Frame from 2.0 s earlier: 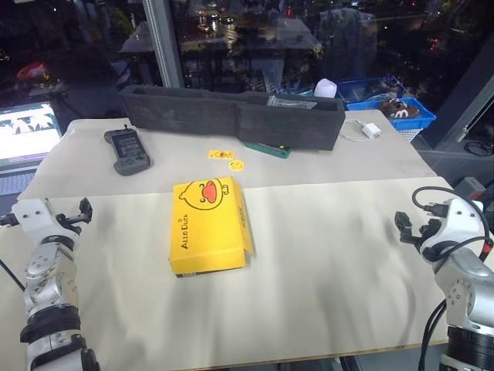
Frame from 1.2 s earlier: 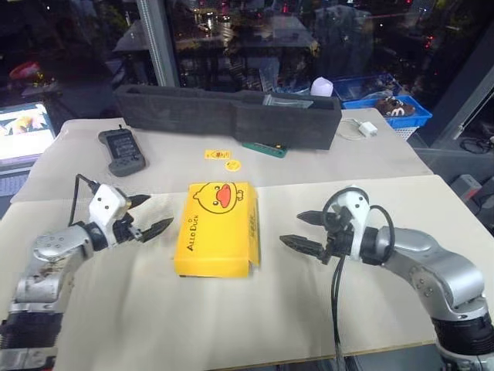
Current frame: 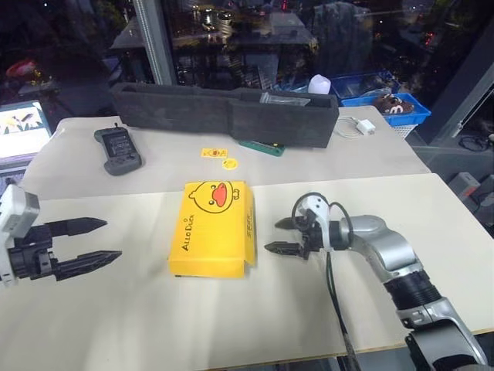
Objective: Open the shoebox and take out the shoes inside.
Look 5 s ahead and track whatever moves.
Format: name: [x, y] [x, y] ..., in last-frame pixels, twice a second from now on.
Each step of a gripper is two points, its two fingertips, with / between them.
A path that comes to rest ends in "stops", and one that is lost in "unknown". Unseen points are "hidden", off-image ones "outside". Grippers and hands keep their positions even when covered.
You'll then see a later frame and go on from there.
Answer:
yellow-lidded shoebox: [213, 230] [213, 230] [207, 226] [191, 217] [162, 215] [158, 233] [158, 233] [156, 233] [158, 235] [161, 236] [164, 237]
green shoe with white sole: hidden hidden hidden [194, 230] [193, 230] [187, 231] [185, 231] [184, 231] [187, 230] [192, 229] [197, 228]
left gripper: [107, 223]/[122, 253] [108, 222]/[125, 251] [107, 216]/[126, 245] [99, 200]/[120, 232] [73, 181]/[98, 217] [87, 210]/[109, 246] [108, 207]/[127, 242] [113, 204]/[130, 237] [108, 202]/[126, 234] [101, 200]/[120, 231] [79, 208]/[100, 235]
right gripper: [264, 247]/[274, 225] [264, 244]/[269, 236] [237, 236]/[240, 233] [186, 206]/[189, 202] [150, 204]/[153, 200] [152, 201]/[155, 198] [191, 216]/[192, 212] [191, 223]/[174, 198] [195, 228]/[175, 209] [200, 233]/[178, 219] [205, 235]/[183, 226]

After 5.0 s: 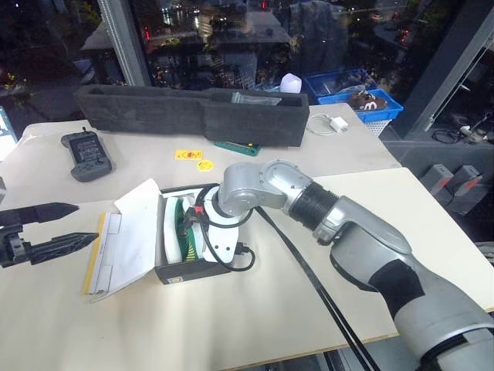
green shoe with white sole: [197, 228] [204, 225] [206, 222] [184, 213] [202, 144] [270, 144] [295, 190] [298, 199] [295, 212] stops
left gripper: [79, 208]/[100, 235] [86, 206]/[106, 234] [95, 203]/[115, 230] [110, 199]/[127, 226] [121, 197]/[137, 224] [130, 196]/[145, 223] [138, 192]/[152, 219] [138, 192]/[153, 219] [134, 206]/[147, 232] [115, 200]/[130, 227] [104, 202]/[122, 229]
right gripper: [205, 235]/[183, 226] [213, 232]/[196, 229] [215, 226]/[205, 223] [192, 220]/[183, 216] [201, 153]/[198, 142] [267, 150]/[268, 140] [290, 195]/[289, 184] [292, 201]/[296, 183] [289, 226]/[291, 199] [211, 221]/[185, 189] [197, 227]/[168, 206]

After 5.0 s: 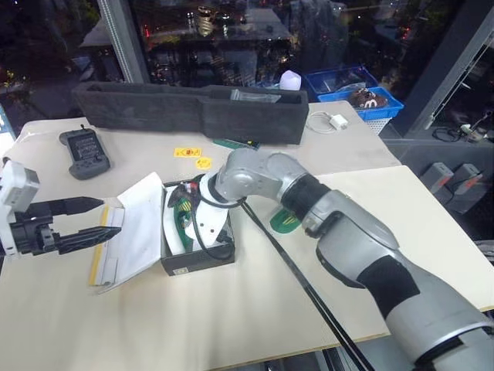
yellow-lidded shoebox: [166, 230] [168, 230] [171, 230] [174, 230] [176, 228] [177, 227] [179, 225] [179, 225] [176, 225] [170, 224] [163, 223]
green shoe with white sole: [179, 223] [182, 222] [186, 222] [190, 222] [194, 221] [200, 220] [205, 219] [205, 218] [202, 215] [193, 209] [184, 204]
left gripper: [104, 202]/[122, 229] [106, 200]/[123, 227] [108, 198]/[126, 225] [111, 196]/[129, 223] [111, 196]/[129, 223] [111, 197]/[129, 224] [111, 197]/[130, 224] [116, 194]/[133, 222] [118, 193]/[135, 221] stops
right gripper: [197, 227]/[168, 206] [198, 230]/[173, 215] [202, 228]/[181, 213] [207, 226]/[188, 212] [206, 226]/[183, 212] [204, 229]/[177, 215] [202, 231]/[171, 218] [202, 226]/[172, 209] [199, 222]/[174, 209] [191, 214]/[172, 202] [182, 206]/[169, 196]

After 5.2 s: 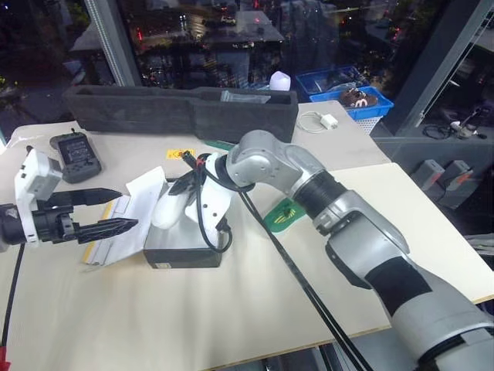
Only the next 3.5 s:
yellow-lidded shoebox: [161, 223] [163, 222] [166, 221] [164, 222] [161, 223] [163, 222] [167, 221] [172, 220]
green shoe with white sole: [181, 202] [240, 173] [311, 141] [333, 195] [321, 221] [316, 224] [320, 227] [324, 228]
left gripper: [123, 194]/[138, 222] [134, 196]/[149, 223] [147, 199]/[160, 225] [154, 200]/[166, 226] [156, 201]/[167, 227] [156, 200]/[168, 225] [144, 197]/[161, 218] [64, 192]/[103, 189]
right gripper: [178, 203]/[168, 194] [245, 173]/[238, 165] [325, 138]/[321, 131] [350, 189]/[347, 182] [334, 216]/[331, 211] [344, 214]/[342, 209] [359, 203]/[363, 199] [343, 189]/[374, 186]

